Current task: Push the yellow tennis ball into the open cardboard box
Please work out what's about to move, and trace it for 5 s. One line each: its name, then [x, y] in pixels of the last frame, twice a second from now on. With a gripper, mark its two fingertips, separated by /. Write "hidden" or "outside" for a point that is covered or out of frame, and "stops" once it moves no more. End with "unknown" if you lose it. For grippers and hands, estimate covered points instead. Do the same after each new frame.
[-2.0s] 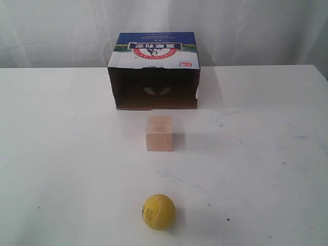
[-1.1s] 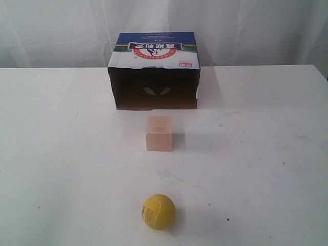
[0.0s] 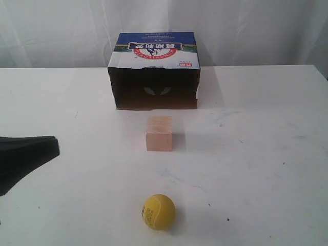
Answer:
yellow tennis ball: [159, 212] [159, 212] [159, 212] [159, 212] [159, 212] [159, 212] [159, 212] [159, 212] [155, 212] [131, 196] [96, 185]
robot's left gripper: [58, 142]/[60, 143] [96, 152]/[97, 153] [144, 179]/[145, 181] [116, 203]/[117, 205] [151, 190]/[153, 192] [157, 183]/[159, 184] [162, 191]/[164, 193] [168, 203]/[170, 205] [156, 211]/[157, 213] [116, 185]/[118, 186] [98, 164]/[100, 165]

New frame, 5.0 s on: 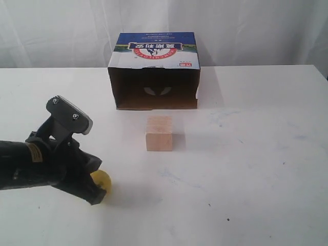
yellow tennis ball: [96, 185] [68, 174] [70, 174] [71, 173] [71, 174] [69, 176] [73, 173] [80, 163] [86, 150] [91, 139] [95, 137]
robot's left gripper: [98, 164]/[100, 165] [69, 156]/[71, 157] [70, 155]/[72, 155] [84, 148]/[86, 149] [76, 140]/[78, 141] [61, 172]/[63, 173] [76, 160]/[77, 161] [94, 143]/[96, 144] [83, 128]/[85, 129] [91, 124]/[92, 125] [100, 126]/[101, 127]

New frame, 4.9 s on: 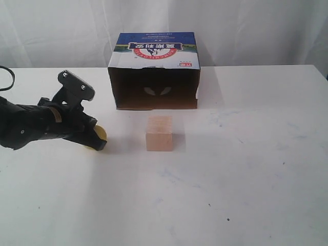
yellow tennis ball: [94, 137] [99, 136] [96, 133] [102, 126] [114, 123] [114, 118] [111, 117] [109, 115] [115, 116] [118, 113] [117, 111]
robot's left gripper: [96, 125]/[97, 126] [106, 120]/[107, 121] [108, 112]/[110, 113] [95, 117]/[97, 118] [119, 113]/[121, 114] [127, 100]/[129, 101] [100, 95]/[102, 96] [110, 101]/[111, 102] [122, 107]/[123, 108] [128, 99]/[129, 101] [133, 91]/[135, 92]

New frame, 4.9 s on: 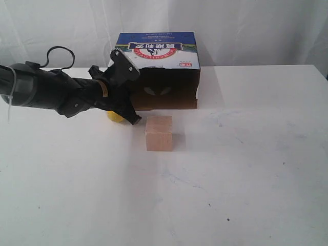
yellow tennis ball: [117, 111] [115, 109] [114, 109] [117, 110] [121, 107] [124, 111] [131, 114] [138, 118] [183, 92] [154, 78] [139, 70]
robot's left gripper: [135, 94]/[136, 95] [113, 110]/[114, 112] [96, 110]/[97, 111] [119, 114]/[119, 115] [126, 105]/[127, 106] [136, 83]/[137, 84] [113, 123]/[114, 125] [124, 120]/[125, 121] [119, 82]/[119, 83] [108, 105]/[109, 107] [96, 118]/[97, 120]

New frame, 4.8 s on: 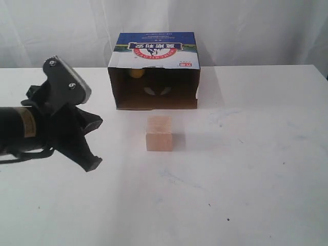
yellow tennis ball: [136, 70] [144, 72] [150, 75] [144, 76] [136, 73] [140, 68] [149, 70] [150, 75] [143, 73] [135, 70] [139, 72]
robot's left gripper: [100, 120]/[101, 122] [82, 131]/[84, 132] [54, 151]/[56, 152] [16, 183]/[18, 185] outside outside/[1, 211] [0, 215]/[2, 217] outside outside outside outside

